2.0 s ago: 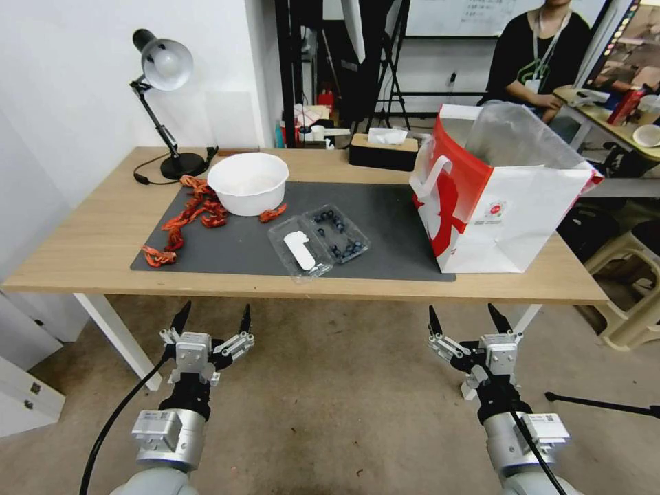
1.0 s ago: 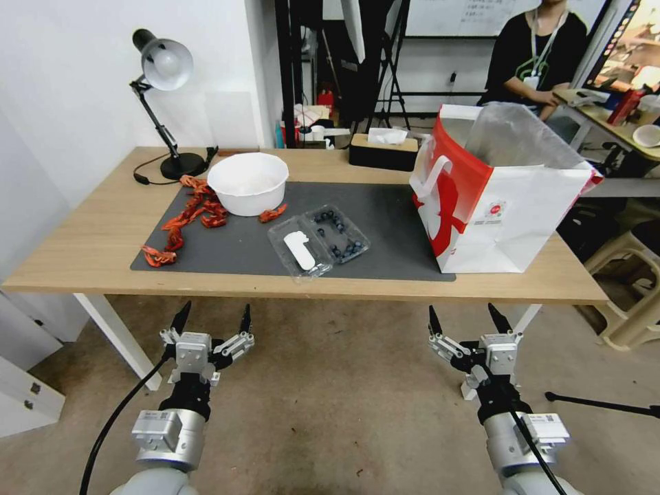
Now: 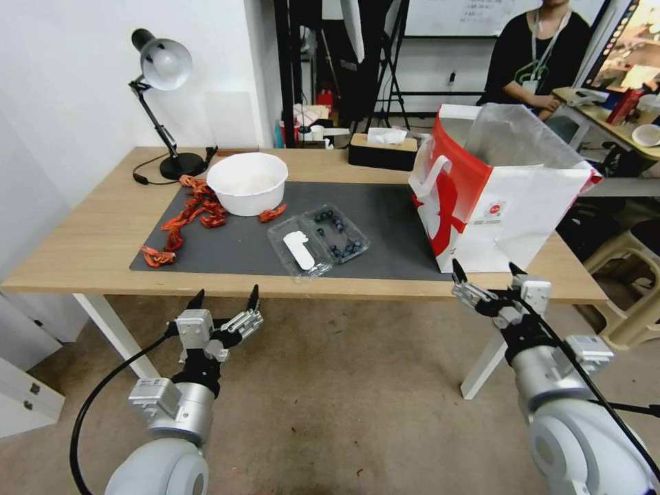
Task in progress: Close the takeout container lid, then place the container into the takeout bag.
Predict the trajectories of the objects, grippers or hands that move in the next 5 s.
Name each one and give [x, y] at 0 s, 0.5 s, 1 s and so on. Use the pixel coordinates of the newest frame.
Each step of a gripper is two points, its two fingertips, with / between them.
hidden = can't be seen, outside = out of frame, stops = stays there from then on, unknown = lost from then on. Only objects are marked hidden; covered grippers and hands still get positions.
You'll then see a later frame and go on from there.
robot's left gripper: [205, 291]/[256, 287] [203, 294]/[254, 289] [196, 297]/[248, 290] [193, 299]/[245, 292] stops
robot's right gripper: [510, 264]/[456, 260] [462, 247]/[415, 250] [411, 234]/[369, 237] [401, 233]/[361, 236] [401, 235]/[362, 238] [403, 240]/[363, 243] [405, 243]/[365, 247] [402, 247]/[362, 250] [395, 252]/[355, 256] [397, 253]/[356, 257] [415, 219]/[369, 222]

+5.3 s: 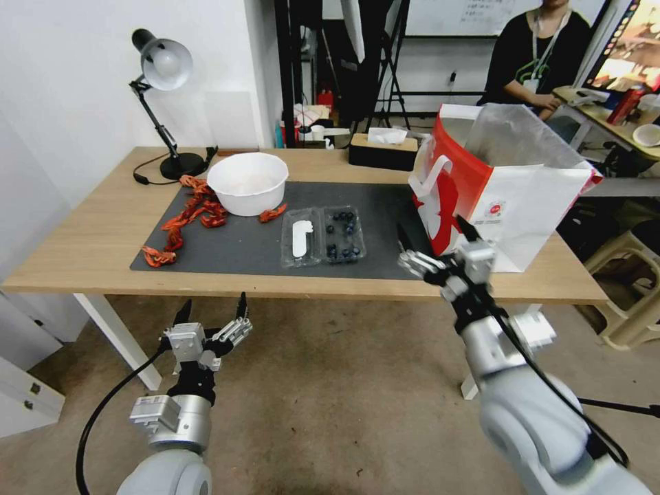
clear plastic clamshell container of blueberries: [324, 236] [324, 236] [324, 236] [324, 236] [324, 236] [324, 236] [324, 236] [324, 236] [326, 229] [334, 228] [341, 228]
robot's left gripper: [193, 301]/[244, 295] [191, 301]/[242, 295] [193, 301]/[244, 295] [235, 284]/[275, 274] [296, 281]/[311, 248] [319, 274]/[329, 236] [312, 267]/[322, 230] [305, 265]/[316, 230] [298, 247]/[319, 219] [312, 229]/[341, 209] [334, 229]/[357, 203]
robot's right gripper: [454, 215]/[398, 224] [482, 286]/[419, 290] [473, 311]/[414, 313] [470, 313]/[412, 315] [474, 316]/[416, 316] [480, 315]/[421, 314] stops

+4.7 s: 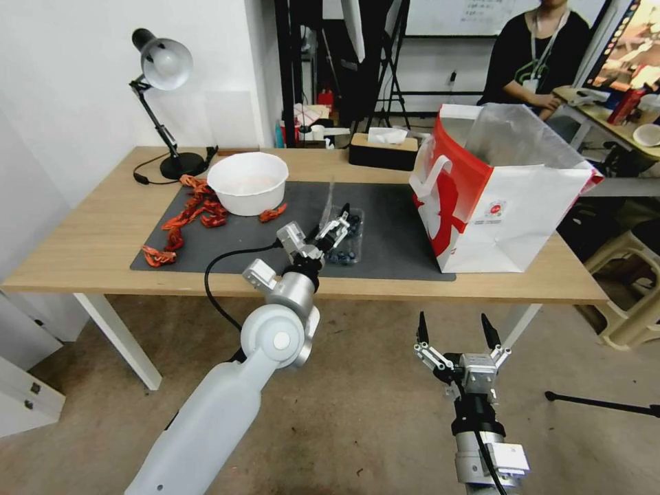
robot's left gripper: [320, 227]/[348, 206] [337, 229]/[359, 202] [340, 232]/[351, 217] [347, 238]/[348, 238] [346, 244]/[346, 244] [348, 243]/[348, 243] [348, 241]/[348, 241] [346, 243]/[346, 243] [344, 243]/[344, 243] [343, 244]/[343, 244] [338, 240]/[338, 240]
robot's right gripper: [481, 315]/[422, 314] [482, 316]/[423, 314] [480, 315]/[422, 313] [479, 315]/[421, 313] [479, 314]/[421, 312] [478, 282]/[424, 278] [442, 263]/[400, 254] [403, 244]/[369, 229] [381, 236]/[349, 220] [364, 238]/[345, 230] [353, 234]/[352, 234]

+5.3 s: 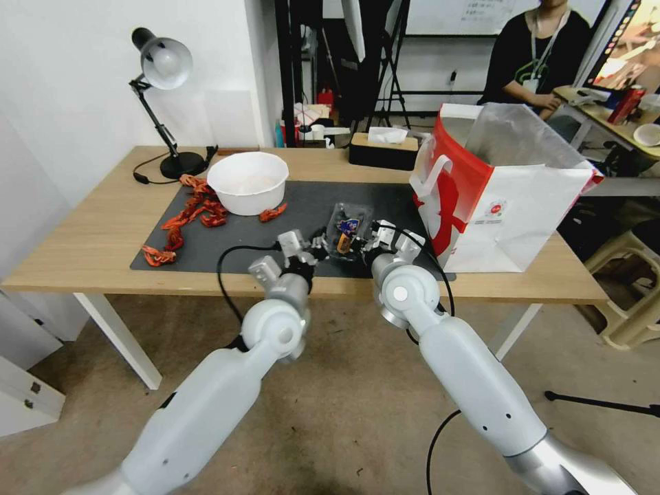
clear plastic clamshell container of blueberries: [348, 232] [346, 232] [346, 232] [346, 232] [350, 213] [419, 112] [492, 123] hidden hidden hidden hidden
robot's left gripper: [317, 228]/[322, 226] [257, 219]/[288, 220] [201, 252]/[249, 254] [187, 287]/[234, 286] [185, 289]/[232, 288] [185, 287]/[232, 286] [190, 285]/[237, 284] stops
robot's right gripper: [353, 235]/[353, 235] [354, 235]/[353, 235] [355, 234]/[355, 233] [354, 232]/[354, 232] [359, 207]/[359, 207] [454, 99]/[454, 99] [545, 114]/[545, 114] [558, 134]/[541, 119] [538, 89]/[509, 64] [456, 177]/[403, 197] [458, 254]/[404, 264]

